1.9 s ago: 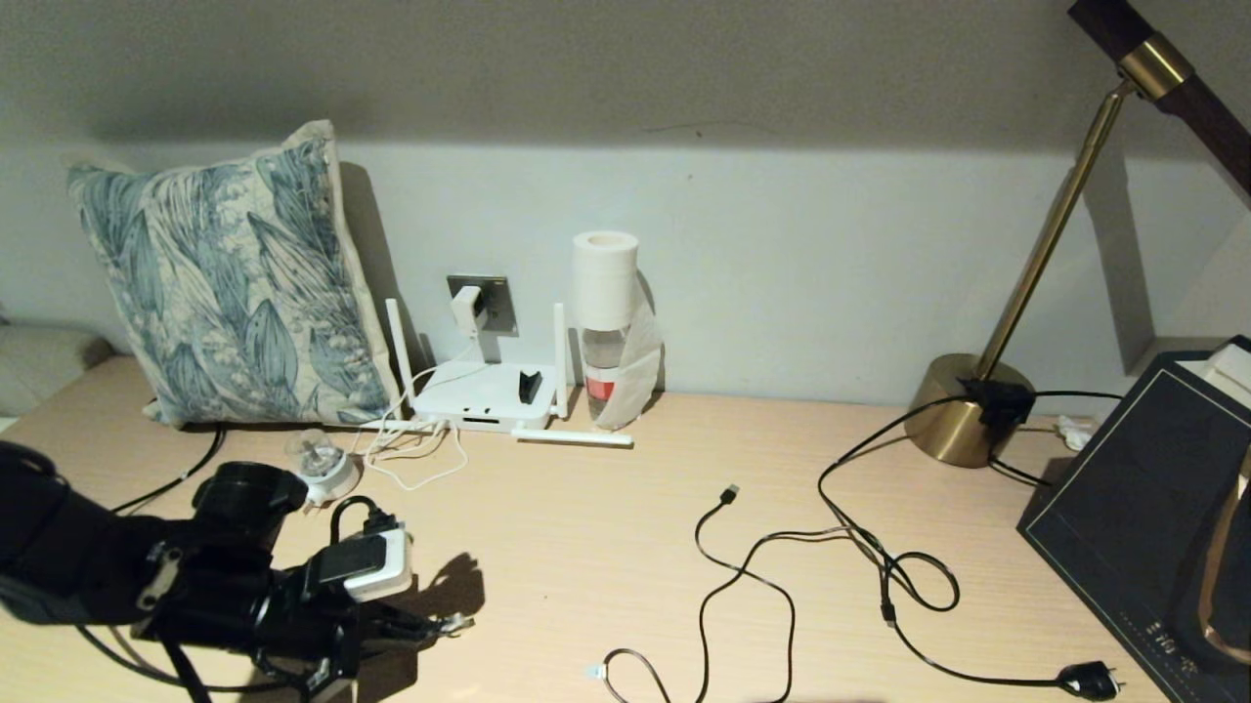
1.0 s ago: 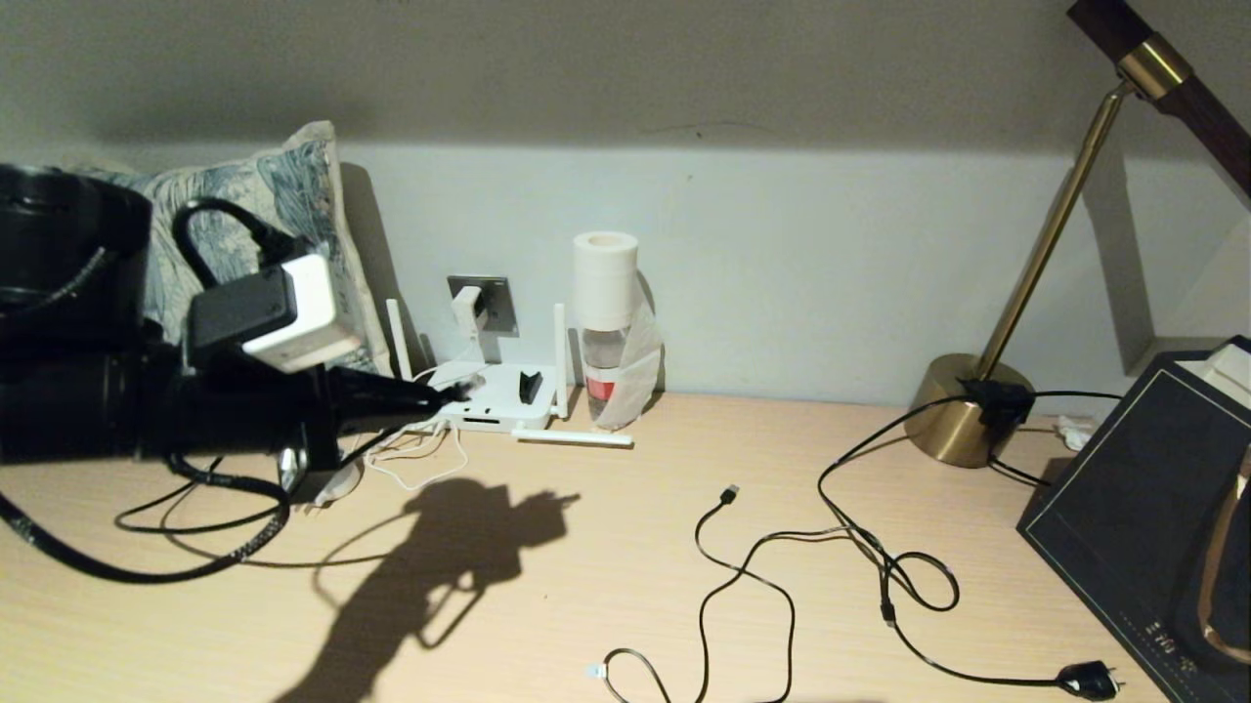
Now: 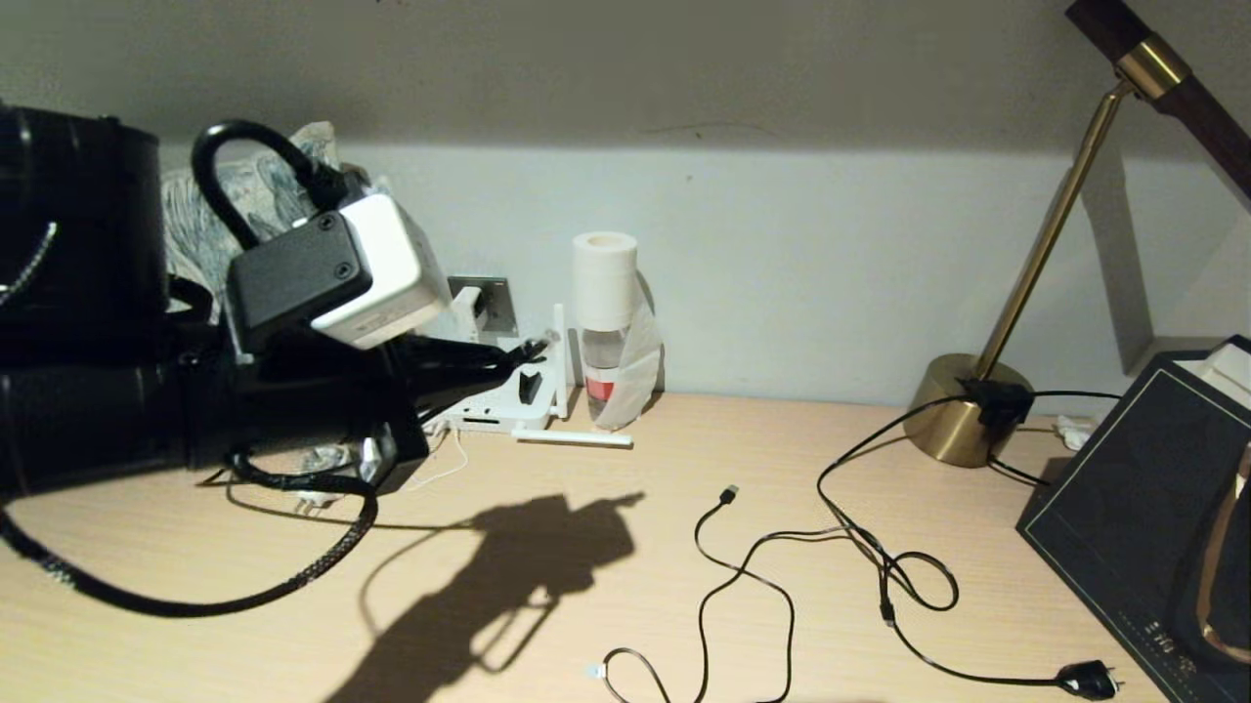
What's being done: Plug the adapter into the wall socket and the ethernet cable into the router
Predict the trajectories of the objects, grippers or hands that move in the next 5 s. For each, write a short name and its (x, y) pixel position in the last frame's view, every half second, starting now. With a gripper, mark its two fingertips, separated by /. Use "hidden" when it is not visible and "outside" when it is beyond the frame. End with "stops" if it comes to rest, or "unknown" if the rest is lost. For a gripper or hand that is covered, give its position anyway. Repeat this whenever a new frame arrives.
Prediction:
black ethernet cable: (328, 430) (333, 417) (352, 398) (378, 376) (396, 373) (409, 374) (421, 375) (426, 375) (428, 375) (436, 377) (440, 377)
robot's left gripper: (505, 370)/(507, 377) (555, 384)/(557, 390) (616, 343)/(618, 349) (662, 297)/(664, 304) (709, 310)/(710, 318) (737, 318)/(738, 326) (747, 325)/(748, 333) (745, 324)/(746, 332) (748, 324)/(750, 332) (767, 335)/(768, 343) (784, 322)/(788, 361)
robot's right gripper: outside (1057, 456)/(1057, 455) (889, 330)/(912, 336) (819, 268)/(865, 280) (782, 309)/(836, 304) (769, 297)/(825, 287) (758, 323)/(815, 302) (752, 334)/(810, 310) (759, 336)/(797, 319) (776, 329)/(781, 327) (777, 330)/(782, 328)

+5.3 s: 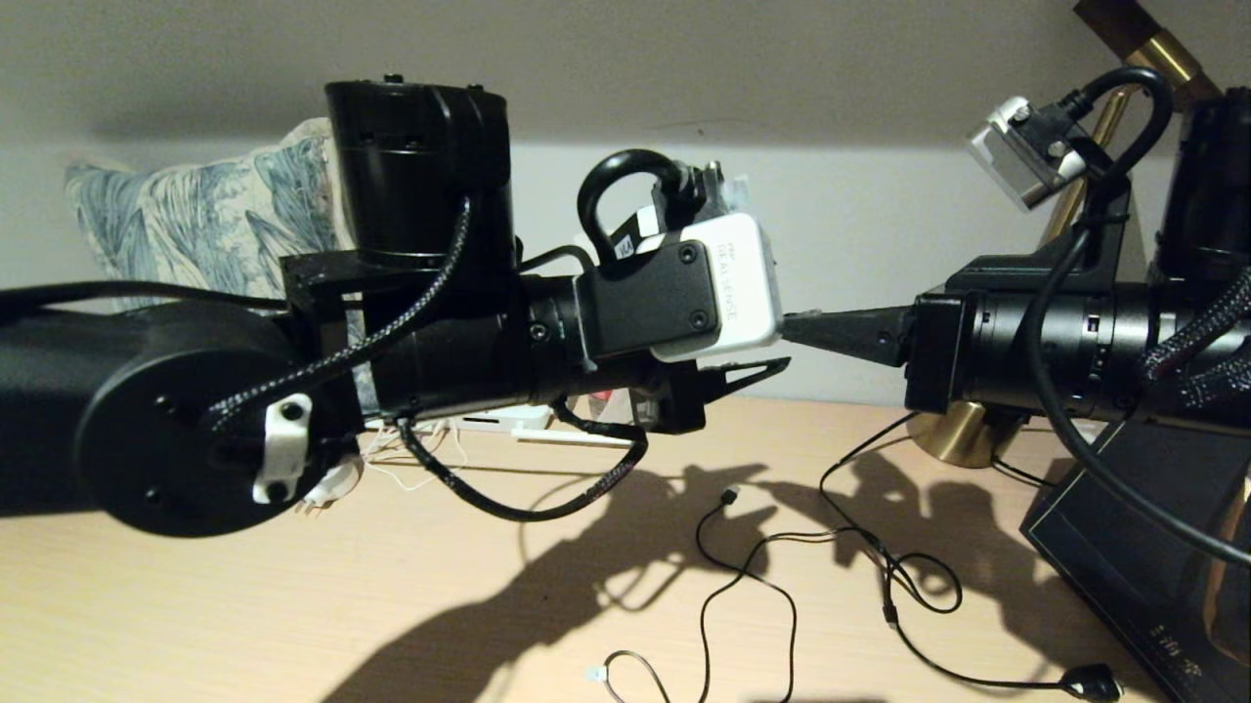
black ethernet cable: (440, 377) (445, 352) (436, 336) (431, 342) (436, 342) stops
robot's left gripper: (778, 276)/(790, 367) (722, 221)/(750, 366) (708, 151)/(736, 327) (740, 158)/(759, 341) (756, 155)/(774, 342) (753, 149)/(773, 339) (762, 135)/(783, 332) (775, 163)/(790, 304) (791, 241)/(791, 246) (790, 241)/(791, 246) (777, 174)/(792, 298)
robot's right gripper: (781, 331)/(786, 329) (792, 272)/(796, 278) (764, 206)/(766, 221) (743, 230)/(745, 244) (768, 219)/(769, 234) (788, 208)/(789, 223) stops

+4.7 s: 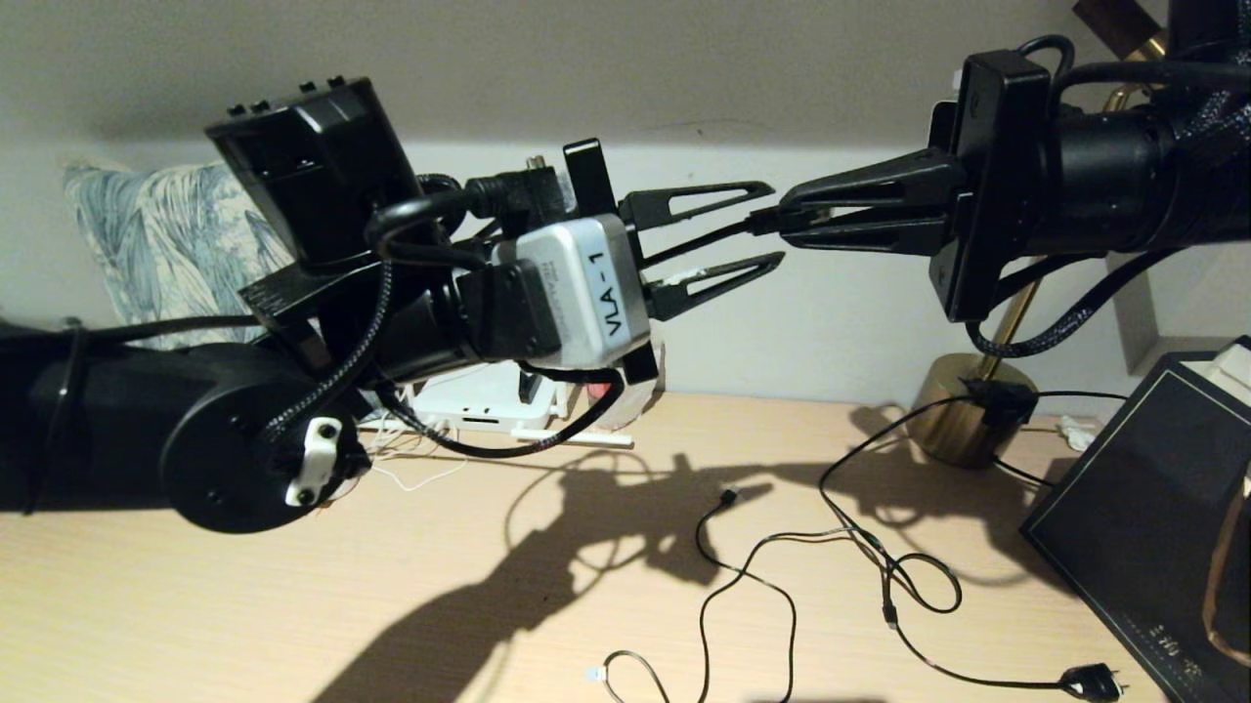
black ethernet cable: (442, 340) (444, 342) (444, 343) (444, 344) (422, 363) (341, 429) (285, 504) (285, 517) (285, 526) (270, 532) (253, 538)
robot's left gripper: (785, 215)/(790, 269) (774, 163)/(791, 308) (778, 190)/(790, 291) (786, 243)/(787, 250) (785, 254)/(786, 261) (595, 291)/(597, 296) (483, 350)/(486, 351) (474, 352)/(477, 352) (478, 355)/(481, 355) (453, 370)/(456, 370) (414, 378)/(417, 378)
robot's right gripper: (789, 206)/(789, 222) (794, 209)/(794, 226) (795, 215)/(795, 231) (792, 218)/(792, 234) (793, 200)/(794, 268) (922, 233)/(923, 321) (1238, 517)/(1239, 517) outside outside stops

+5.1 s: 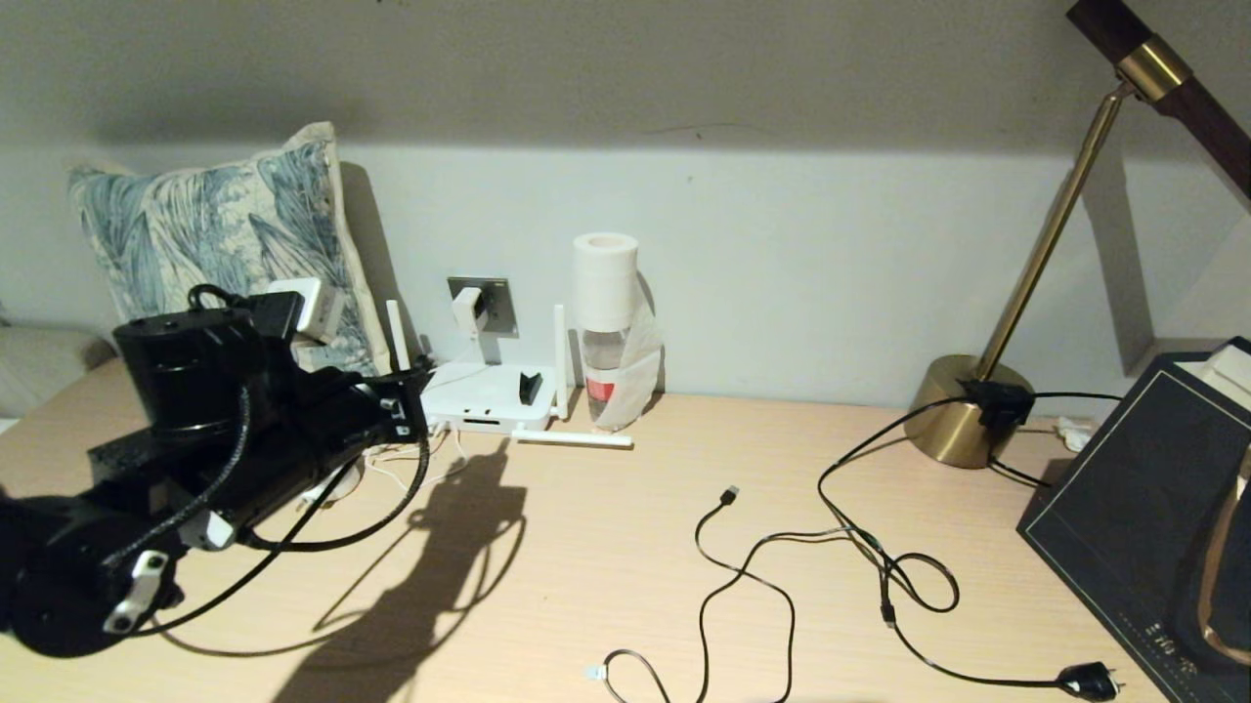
black ethernet cable: (250, 539) (254, 547) (245, 550) (226, 554) (221, 556) (225, 559) (233, 560) stops
robot's left gripper: (415, 382)/(419, 382) (442, 399)/(445, 399) (441, 422)/(444, 422) (425, 432)/(428, 432) (420, 436)/(423, 436) (431, 448)/(434, 448) (444, 457)/(447, 458) (445, 458)/(448, 458) stops

